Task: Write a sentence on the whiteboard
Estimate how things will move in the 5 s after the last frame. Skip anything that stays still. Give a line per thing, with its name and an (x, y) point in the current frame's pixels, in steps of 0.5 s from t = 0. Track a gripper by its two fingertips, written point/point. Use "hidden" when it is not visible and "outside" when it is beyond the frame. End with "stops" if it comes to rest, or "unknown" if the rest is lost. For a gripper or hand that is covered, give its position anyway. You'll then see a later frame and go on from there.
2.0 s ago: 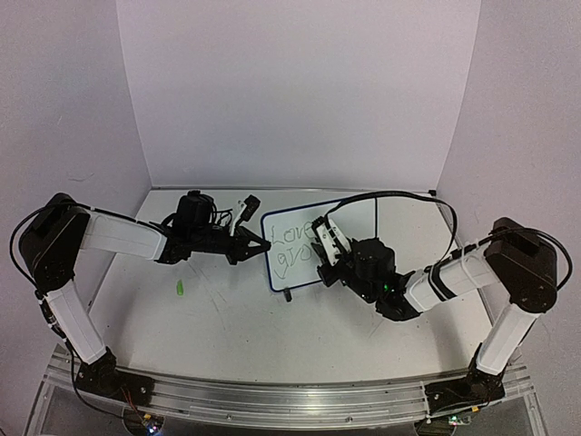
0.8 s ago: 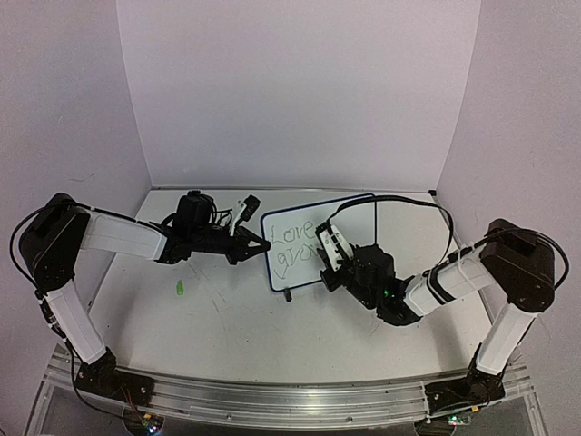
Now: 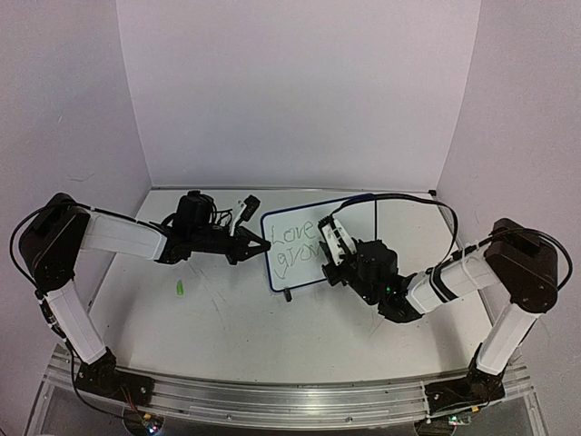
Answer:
green marker: (328, 245) (330, 249) (330, 252) (330, 252) (333, 249) (341, 243) (346, 241) (344, 240) stops
right gripper: (320, 242)/(325, 238) (321, 245)/(327, 242) (321, 248)/(327, 243) (321, 250)/(326, 245) (324, 246)/(330, 241) (332, 240)/(337, 236) (336, 239)/(341, 235) (334, 238)/(339, 234) (330, 236)/(335, 232) (328, 239)/(334, 234) (331, 241)/(336, 236)

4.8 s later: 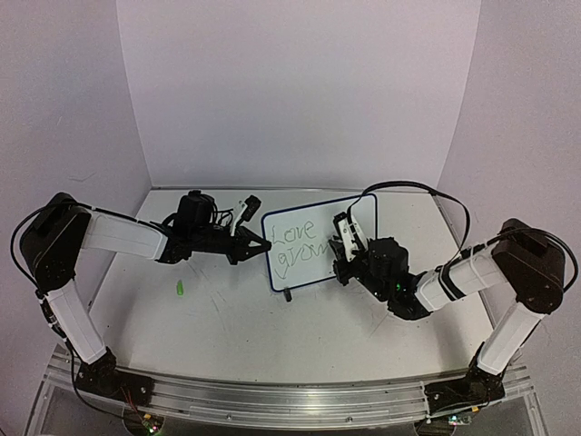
green marker: (338, 241) (342, 242) (338, 249) (351, 240) (363, 233) (355, 237) (360, 235) (361, 236) (362, 240) (361, 242) (356, 240)
right gripper: (329, 241)/(334, 235) (334, 242)/(339, 237) (330, 248)/(336, 243) (341, 239)/(346, 235) (350, 231)/(355, 227) (341, 237)/(346, 231) (348, 235)/(353, 229) (348, 236)/(354, 231) (350, 240)/(355, 235) stops

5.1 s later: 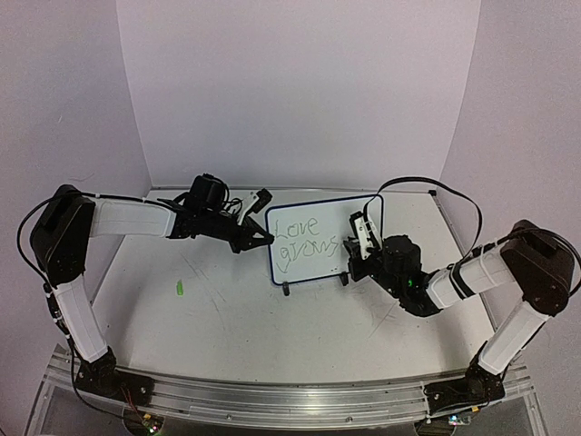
green marker: (354, 241) (354, 241) (354, 242) (359, 242) (360, 238) (359, 232) (360, 233) (361, 237) (371, 233) stops
right gripper: (343, 242)/(349, 237) (343, 242)/(349, 237) (343, 243)/(349, 238) (348, 242)/(354, 238) (350, 238)/(356, 234) (349, 232)/(354, 228) (350, 233)/(355, 229) (351, 237)/(356, 233) (359, 233)/(364, 230) stops

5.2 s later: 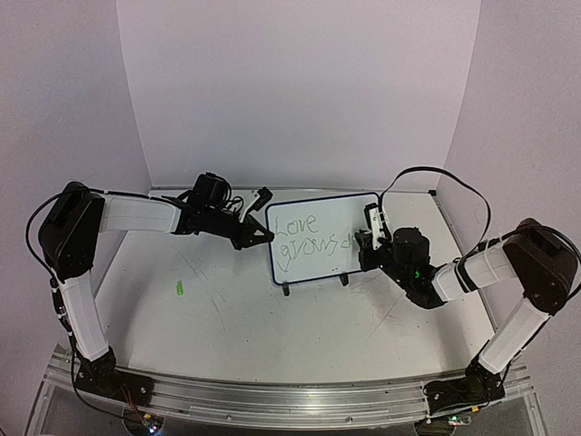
green marker: (365, 233) (366, 239) (369, 238) (370, 237) (370, 235) (372, 240) (387, 230) (378, 231) (378, 232) (378, 232) (373, 231)
right gripper: (355, 233)/(360, 230) (355, 239)/(360, 235) (360, 238)/(365, 234) (360, 236)/(365, 232) (360, 235)/(365, 231) (361, 240)/(367, 236) (372, 229)/(378, 224) (364, 231)/(370, 226) stops

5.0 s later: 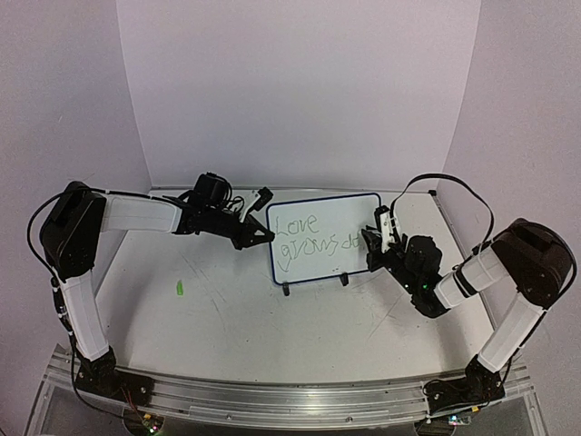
green marker: (373, 231) (375, 233) (373, 231) (374, 229) (376, 231) (376, 232) (373, 231) (373, 233) (374, 237) (379, 241) (380, 227)
right gripper: (361, 230)/(367, 225) (362, 233)/(368, 228) (361, 231)/(367, 227) (362, 228)/(367, 223) (364, 230)/(369, 225) (364, 231)/(369, 226) (362, 231)/(368, 226) (362, 233)/(367, 228) (363, 237)/(369, 232) (367, 241)/(373, 236) (369, 226)/(374, 222)

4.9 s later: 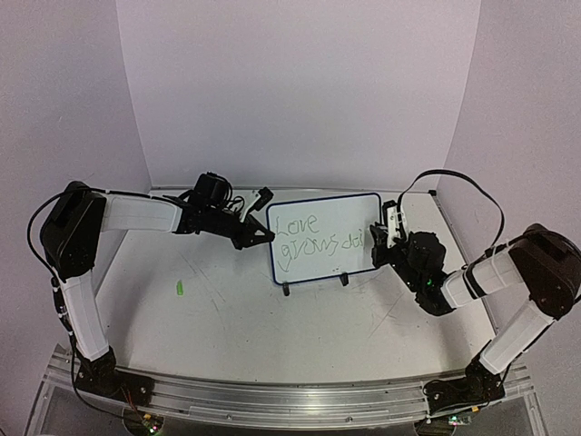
green marker: (381, 227) (377, 227) (376, 228) (376, 230) (376, 232) (376, 236) (377, 239) (379, 239) (382, 237) stops
right gripper: (369, 226)/(375, 222) (366, 227)/(372, 222) (365, 228)/(371, 224) (365, 230)/(370, 226) (365, 232)/(370, 229) (366, 236)/(372, 232) (367, 239)/(373, 235) (369, 239)/(374, 236) (371, 237)/(376, 234) stops

